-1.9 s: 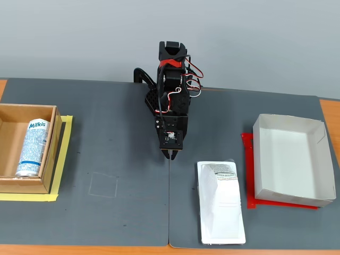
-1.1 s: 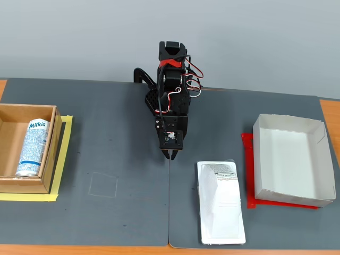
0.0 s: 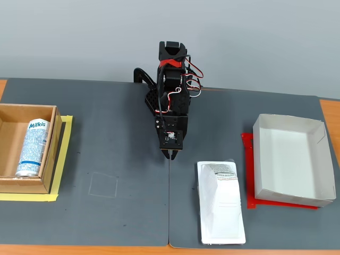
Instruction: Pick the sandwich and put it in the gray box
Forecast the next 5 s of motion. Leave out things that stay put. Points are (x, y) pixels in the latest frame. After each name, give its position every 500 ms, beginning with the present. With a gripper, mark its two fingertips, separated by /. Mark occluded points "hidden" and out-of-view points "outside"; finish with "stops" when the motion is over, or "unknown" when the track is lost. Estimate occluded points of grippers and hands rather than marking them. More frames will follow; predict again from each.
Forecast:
gripper: (170, 159)/(170, 159) (170, 159)/(170, 159) (170, 159)/(170, 159) (188, 157)/(188, 157) (202, 148)/(202, 148) (207, 139)/(207, 139) (216, 141)/(205, 143) (226, 153)/(204, 159) (241, 165)/(211, 175) (243, 172)/(213, 182) (246, 182)/(216, 192)

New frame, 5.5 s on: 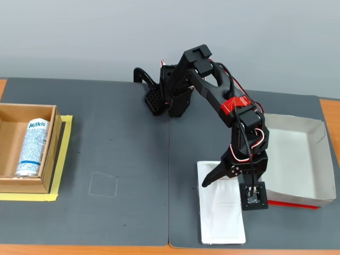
sandwich in white packaging: (221, 202) (222, 202) (223, 201) (227, 203) (236, 205) (255, 190) (277, 172) (298, 153) (300, 156) (295, 164) (294, 165)
gripper: (246, 188)/(218, 198) (244, 189)/(216, 199) (243, 191)/(222, 198) (240, 192)/(231, 195) (244, 189)/(235, 192) (244, 173)/(235, 177) (258, 147)/(249, 151) (295, 124)/(287, 130) (316, 121)/(309, 127) (316, 121)/(301, 134) (296, 126)/(285, 134)

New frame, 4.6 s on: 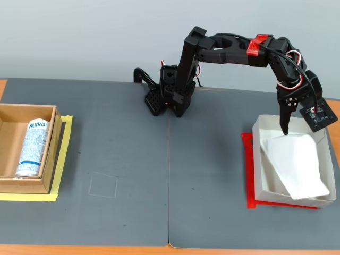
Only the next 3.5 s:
gripper: (315, 121)/(300, 135) (287, 126)/(280, 131) (225, 131)/(220, 133) (188, 142)/(183, 143) (172, 156)/(167, 156) (172, 162)/(167, 162) stops

